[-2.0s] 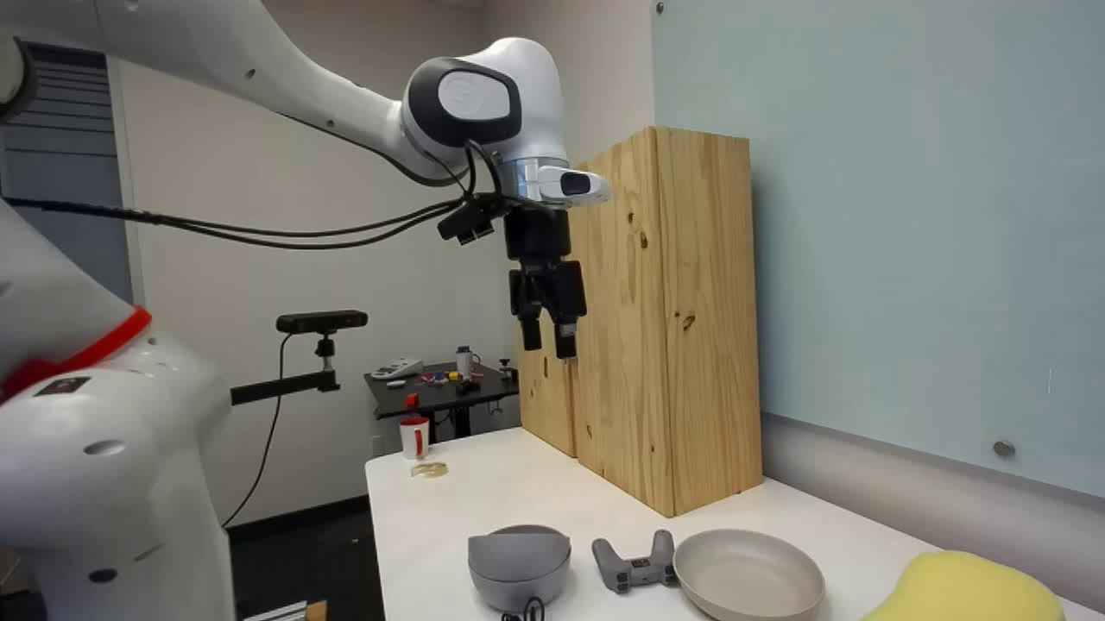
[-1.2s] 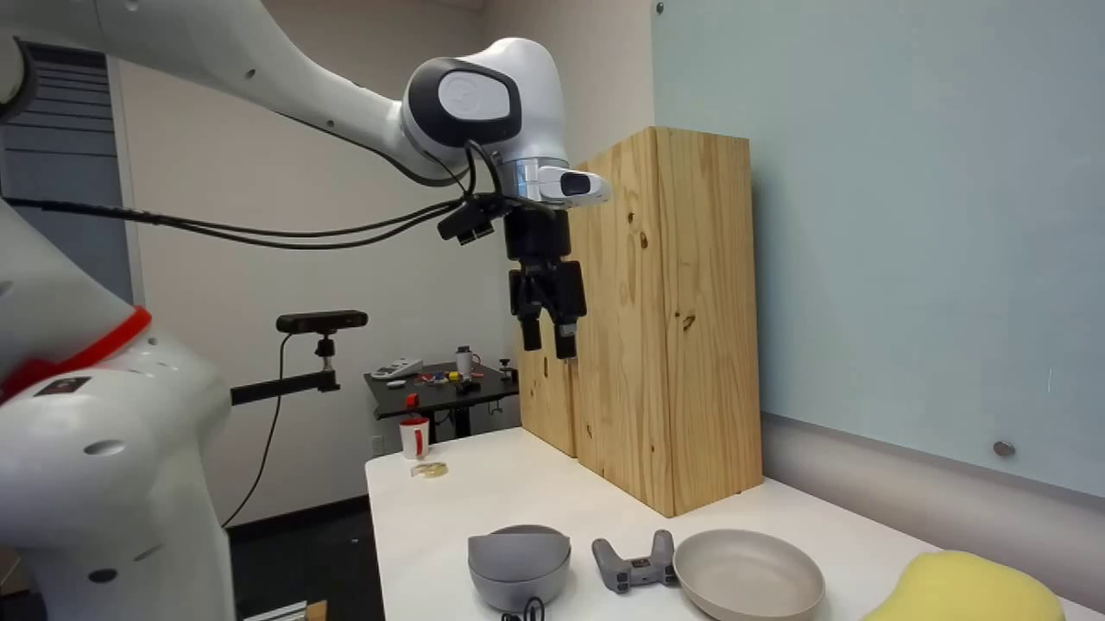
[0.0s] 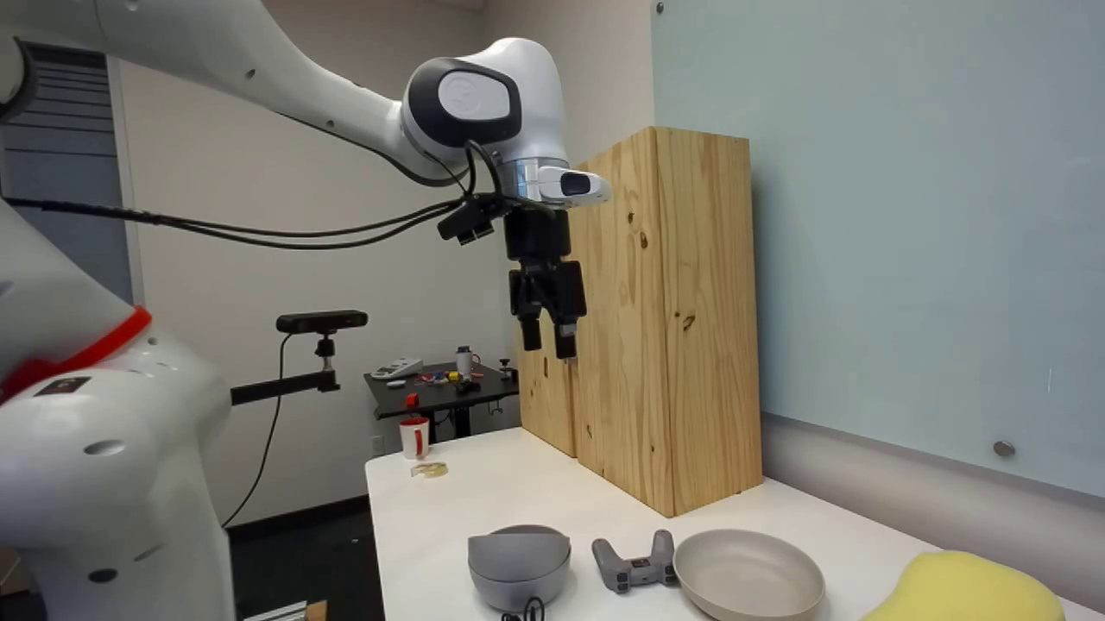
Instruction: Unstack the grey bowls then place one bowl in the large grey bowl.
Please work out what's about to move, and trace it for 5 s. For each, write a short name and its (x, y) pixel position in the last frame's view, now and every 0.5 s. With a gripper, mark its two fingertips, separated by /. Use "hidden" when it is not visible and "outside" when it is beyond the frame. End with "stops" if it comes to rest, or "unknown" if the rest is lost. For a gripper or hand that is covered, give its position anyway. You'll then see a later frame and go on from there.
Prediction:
gripper: (569, 354)/(537, 348) (579, 347)/(545, 342) (652, 331)/(610, 330) (661, 352)/(625, 334) (620, 324)/(590, 306) (600, 366)/(575, 342) (567, 404)/(548, 375) (584, 444)/(562, 415) (598, 472)/(576, 441) (592, 472)/(571, 441) (563, 494)/(546, 463)

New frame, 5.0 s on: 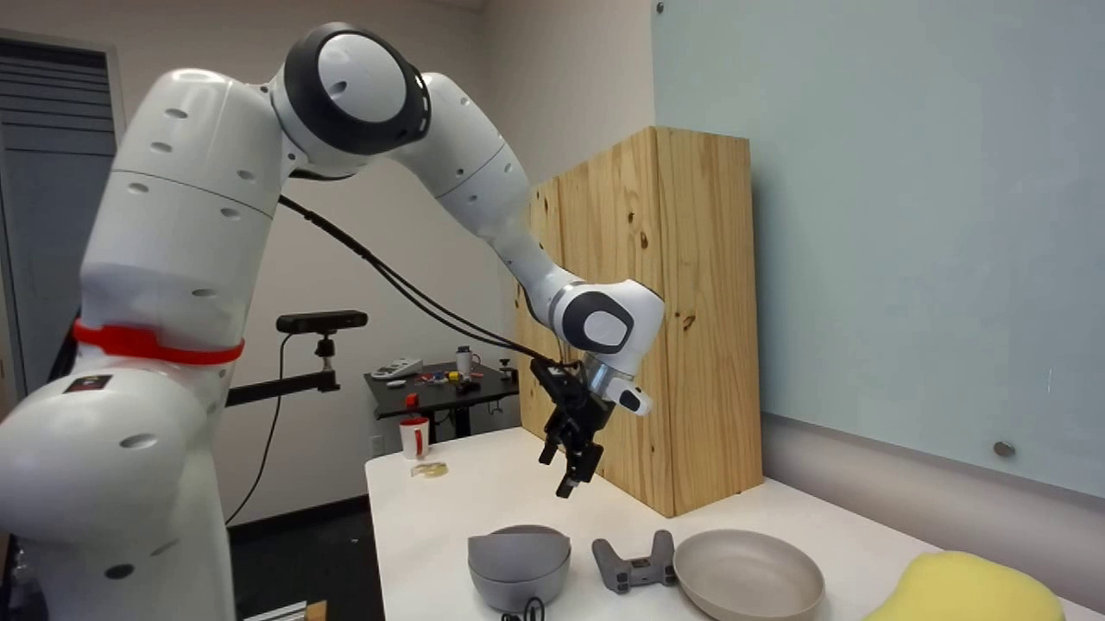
grey bowl: (520, 562) (520, 562) (520, 562) (520, 562) (520, 562) (520, 562) (520, 562) (520, 551) (520, 526) (541, 493) (585, 475)
gripper: (563, 494)/(546, 463) (548, 515)/(533, 482) (521, 537)/(509, 502) (525, 552)/(511, 517) (534, 553)/(517, 519) (548, 548)/(529, 515) (537, 555)/(520, 522) (527, 555)/(518, 535) (529, 544)/(528, 543) (558, 509)/(557, 508) (602, 487)/(601, 486)

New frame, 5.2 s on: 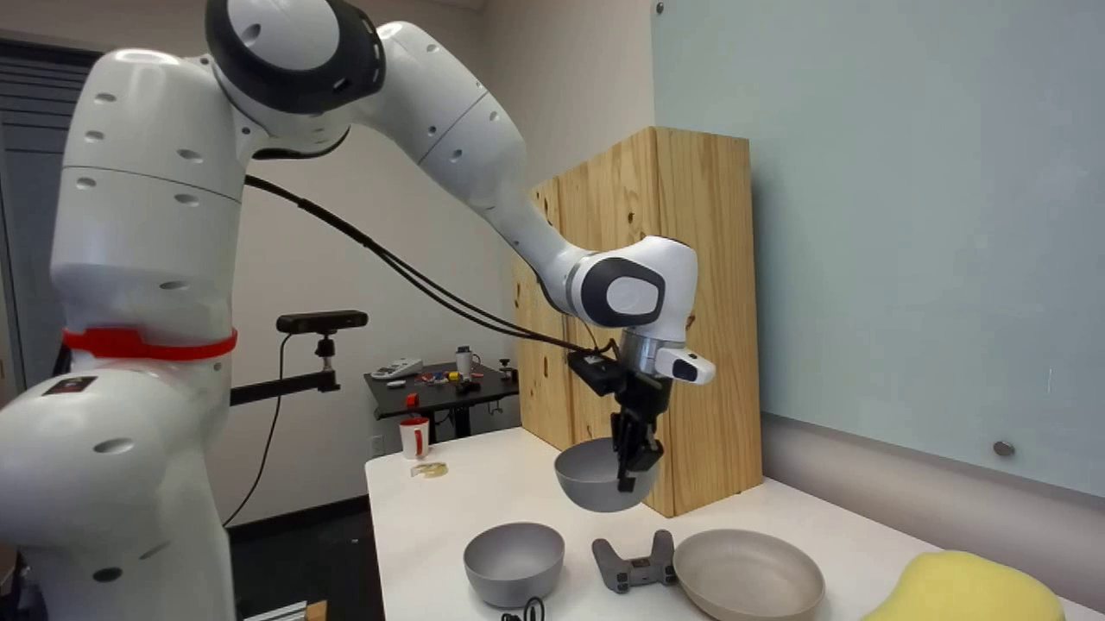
grey bowl: (606, 474) (653, 464) (691, 466) (708, 484) (726, 502) (735, 521) (730, 543) (731, 565) (733, 571) stops
gripper: (626, 489)/(625, 488) (676, 477)/(675, 476) (717, 480)/(716, 479) (757, 494)/(756, 493) (774, 516)/(772, 514) (764, 545)/(762, 543) (760, 568)/(758, 566) (759, 598)/(757, 596) (764, 605)/(762, 603) (778, 602)/(769, 591) (798, 576)/(764, 545)

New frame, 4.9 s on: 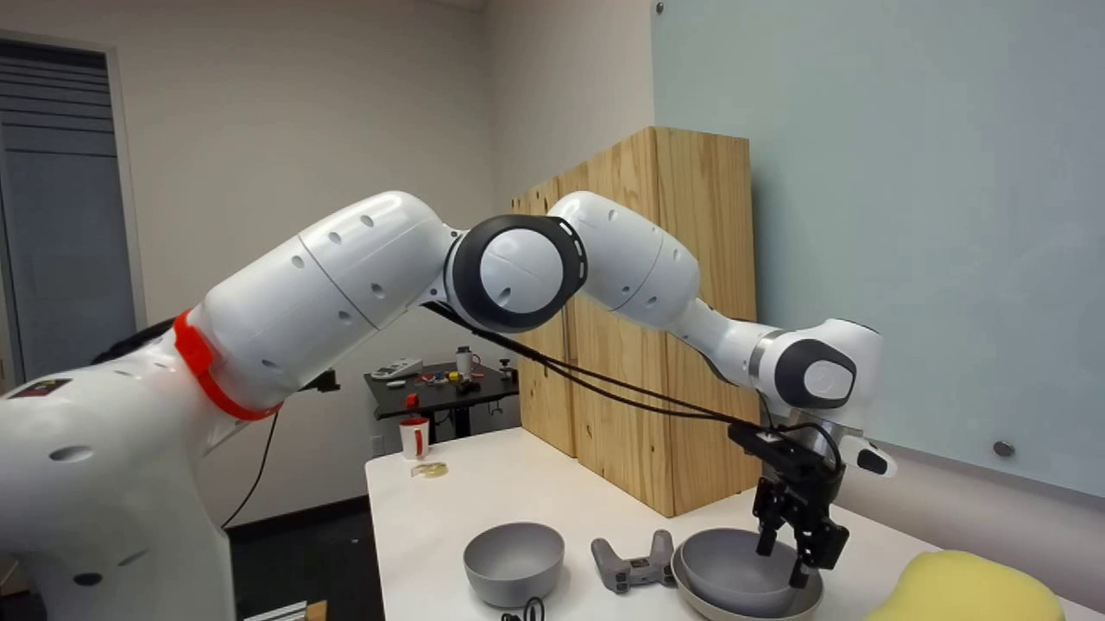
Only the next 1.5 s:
gripper: (796, 586)/(765, 557) (781, 465)/(741, 442) (726, 407)/(694, 392) (668, 396)/(645, 383)

